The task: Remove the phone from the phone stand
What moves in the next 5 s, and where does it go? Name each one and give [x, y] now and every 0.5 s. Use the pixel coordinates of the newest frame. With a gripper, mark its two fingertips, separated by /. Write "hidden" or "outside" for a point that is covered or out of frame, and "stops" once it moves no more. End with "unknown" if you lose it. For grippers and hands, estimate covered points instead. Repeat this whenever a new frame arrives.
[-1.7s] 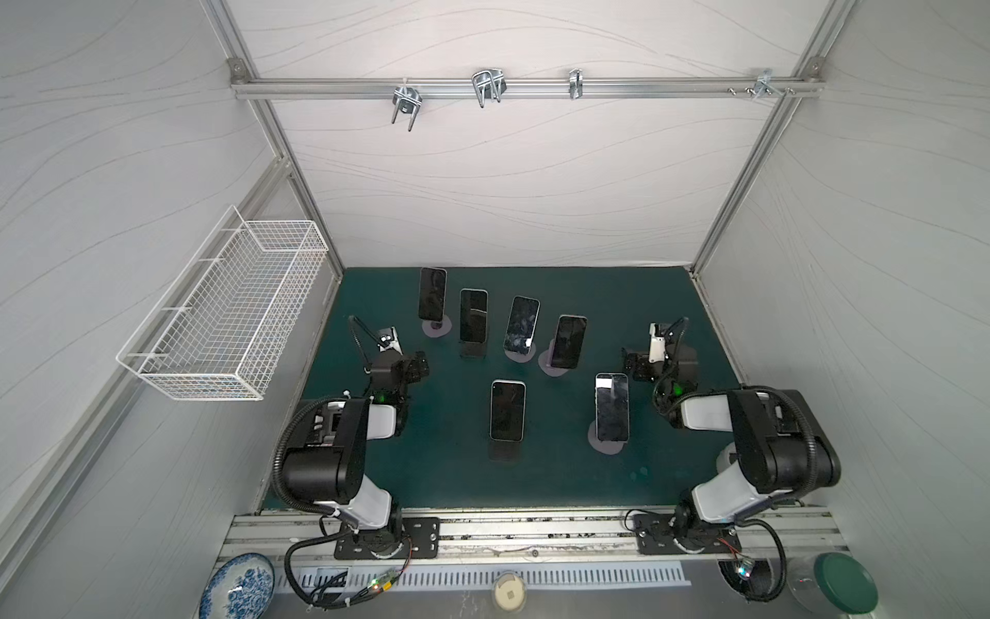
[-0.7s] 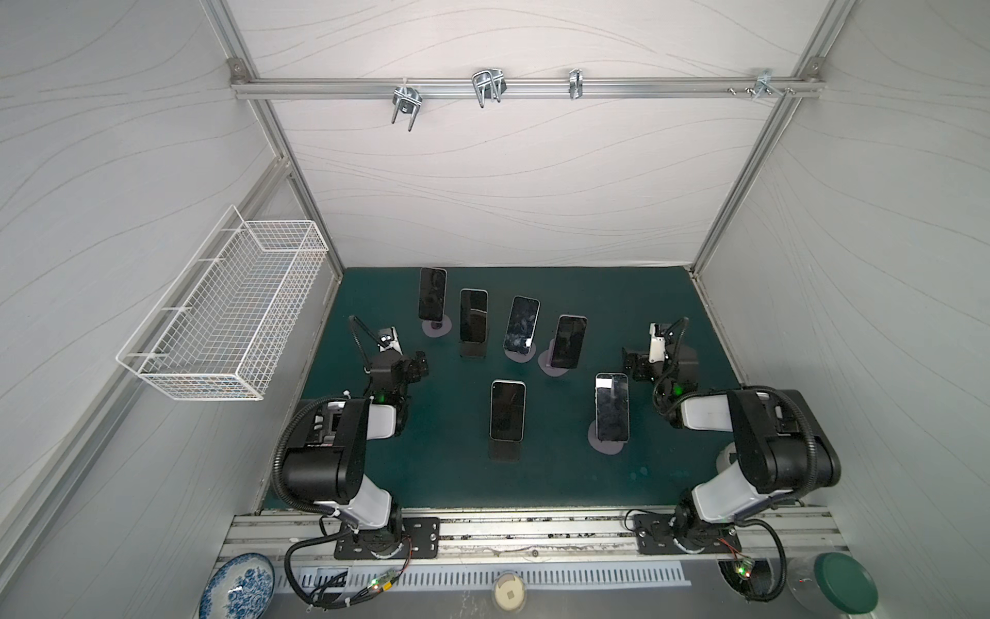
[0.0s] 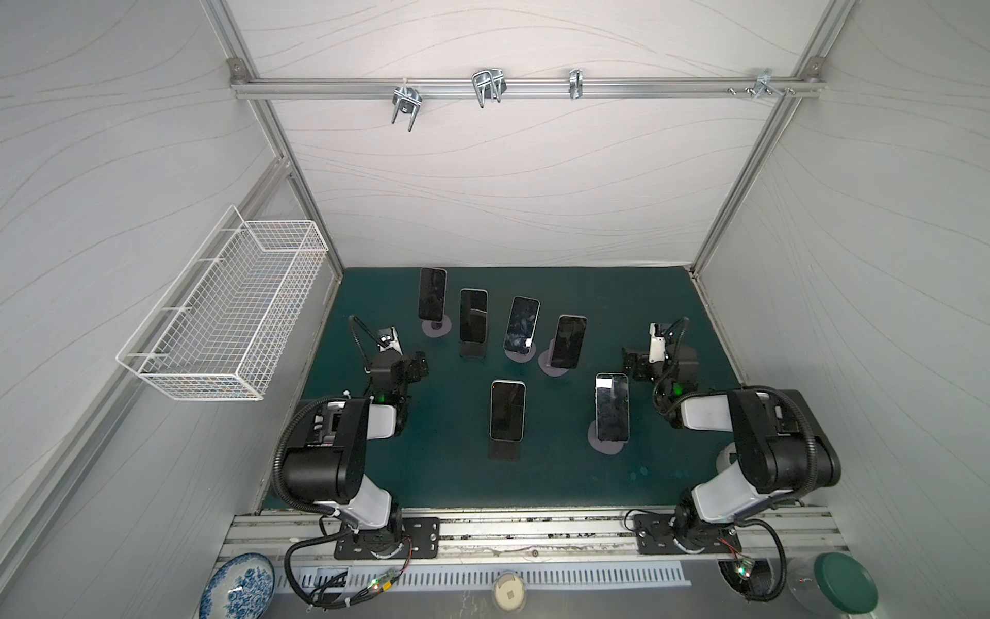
left gripper: [428, 370]/[422, 353] [424, 358]/[417, 339] [419, 346]/[412, 324] [413, 329]/[405, 305] [413, 299]/[407, 270] [416, 284]/[412, 247] [417, 314]/[419, 274] [415, 365]/[428, 327] [412, 414]/[425, 373] [414, 423]/[420, 382] [418, 428]/[420, 387]
right gripper: [623, 370]/[625, 351] [630, 367]/[632, 348] [637, 365]/[639, 345] [647, 353]/[650, 333] [666, 325]/[671, 302] [676, 313]/[680, 285] [660, 346]/[659, 315] [631, 402]/[626, 371] [621, 431]/[616, 398] stops

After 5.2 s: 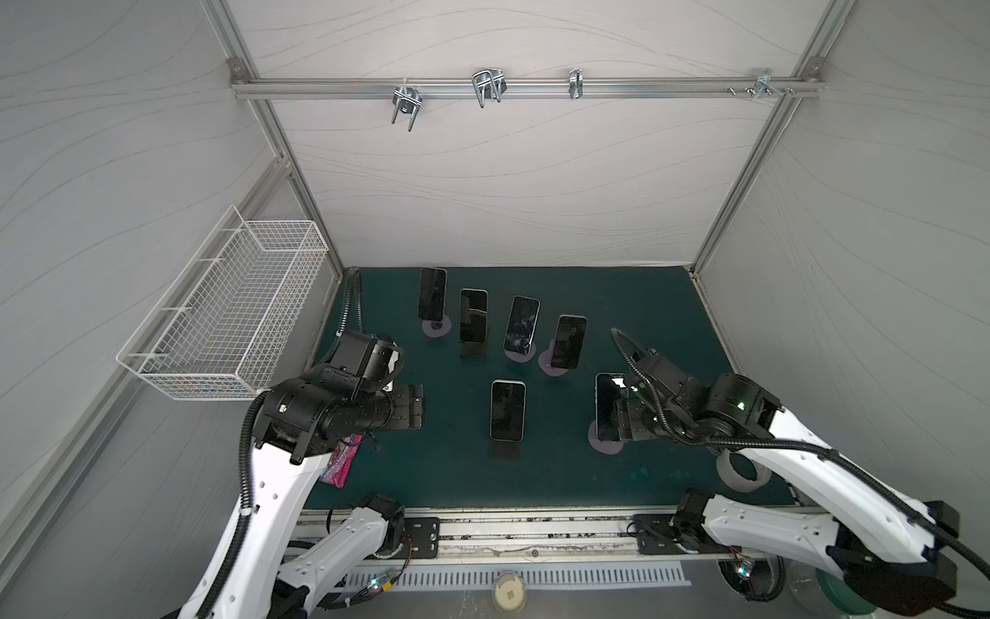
left gripper: [421, 427]/[422, 387] [451, 424]/[454, 385] [476, 406]/[479, 368] [487, 383]/[493, 346] [495, 384]/[509, 350] [514, 384]/[527, 349] [533, 384]/[546, 348] [546, 384]/[558, 350] [549, 381]/[563, 348] [540, 379]/[554, 348] [535, 386]/[548, 359]
right gripper: [619, 438]/[614, 401] [614, 438]/[610, 402] [613, 431]/[612, 394] [617, 419]/[619, 383] [616, 419]/[619, 384] [616, 419]/[619, 384] [617, 419]/[619, 384] [616, 416]/[617, 382] [602, 409]/[603, 374] stops

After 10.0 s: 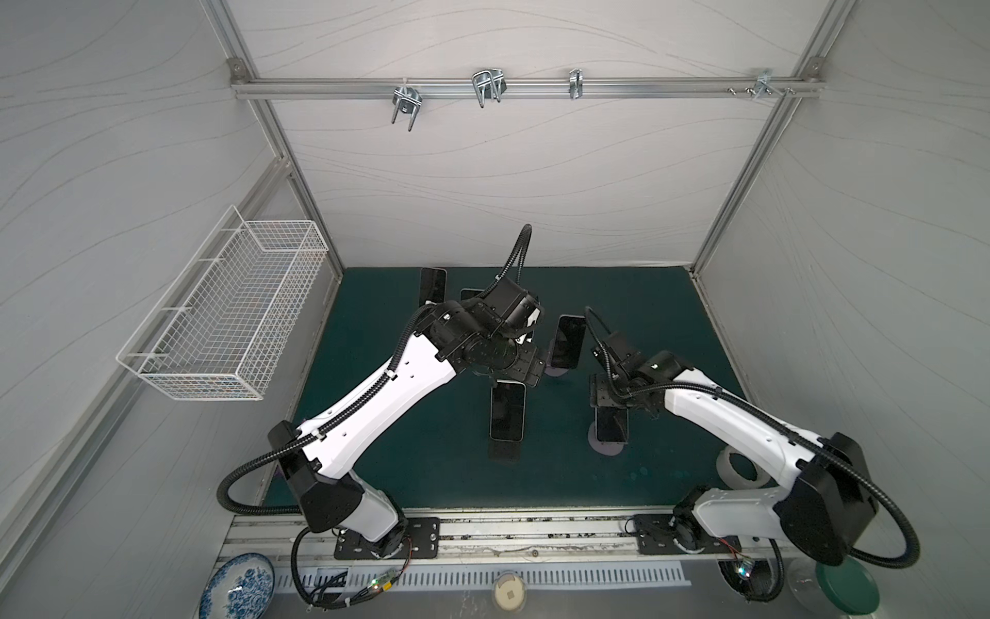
black smartphone: [611, 407] [614, 396] [616, 379] [620, 379] [632, 370] [641, 362] [656, 360] [648, 357] [639, 352] [629, 342] [624, 332]
left gripper: [534, 387]/[544, 364] [538, 381]/[551, 353] [549, 368]/[562, 334] [552, 365]/[562, 331] [564, 359]/[574, 325] [566, 358]/[576, 324] [562, 363]/[573, 332] [563, 377]/[581, 351] [563, 385]/[586, 362] stops
right gripper: [591, 405]/[592, 378] [592, 395]/[594, 365] [598, 377]/[599, 348] [601, 376]/[603, 347] [615, 362]/[618, 336] [626, 352]/[629, 326] [639, 348]/[644, 322] [632, 340]/[640, 317] [624, 333]/[633, 311] [615, 324]/[622, 303] [608, 315]/[613, 295]

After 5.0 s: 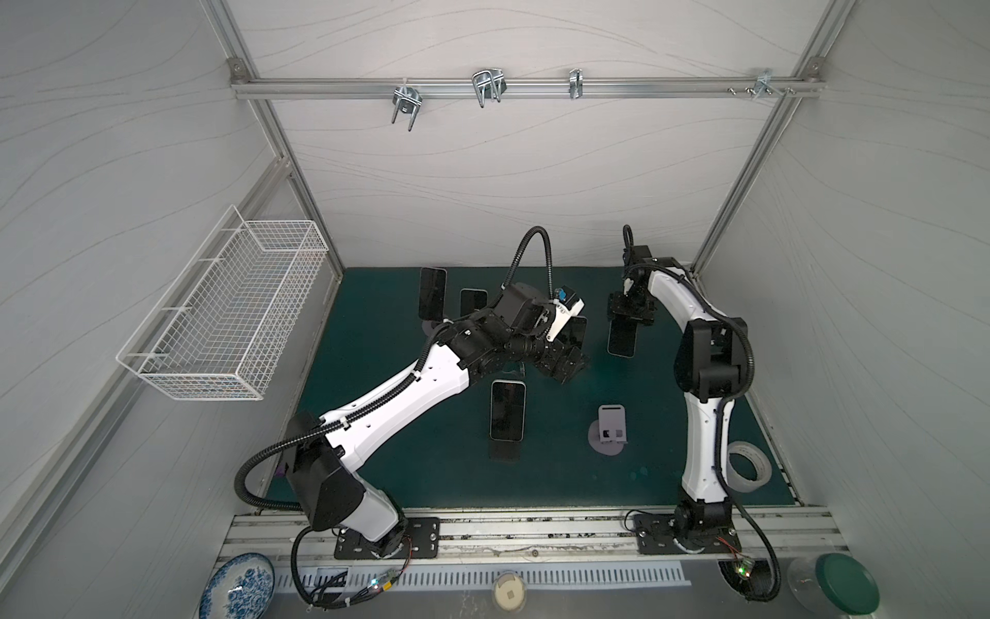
left gripper: [563, 381]/[586, 361] [566, 378]/[589, 356] [569, 374]/[591, 351] [567, 372]/[589, 350] [565, 372]/[587, 350] [563, 373]/[583, 351] [561, 373]/[581, 351] [558, 373]/[579, 350] [558, 373]/[579, 348] [557, 373]/[576, 344] [555, 370]/[571, 337]

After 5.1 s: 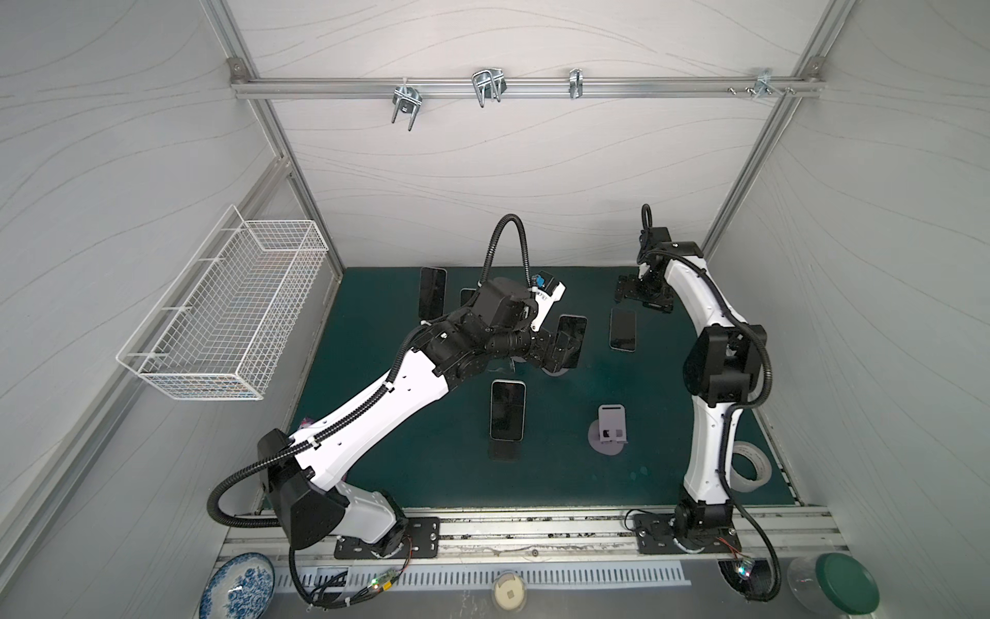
left gripper: [555, 370]/[571, 336] [558, 384]/[577, 353] [570, 404]/[590, 373] [577, 421]/[596, 389] [577, 423]/[595, 392] [575, 425]/[593, 392] [569, 431]/[588, 397] [563, 436]/[581, 401] stops
right gripper: [616, 302]/[620, 277] [626, 333]/[630, 308] [626, 365]/[631, 340] [616, 387]/[626, 362] [604, 394]/[614, 369] [598, 401]/[606, 372] [594, 409]/[600, 378] [593, 419]/[598, 388] [591, 426]/[595, 395] [589, 424]/[591, 393] [589, 418]/[589, 390]

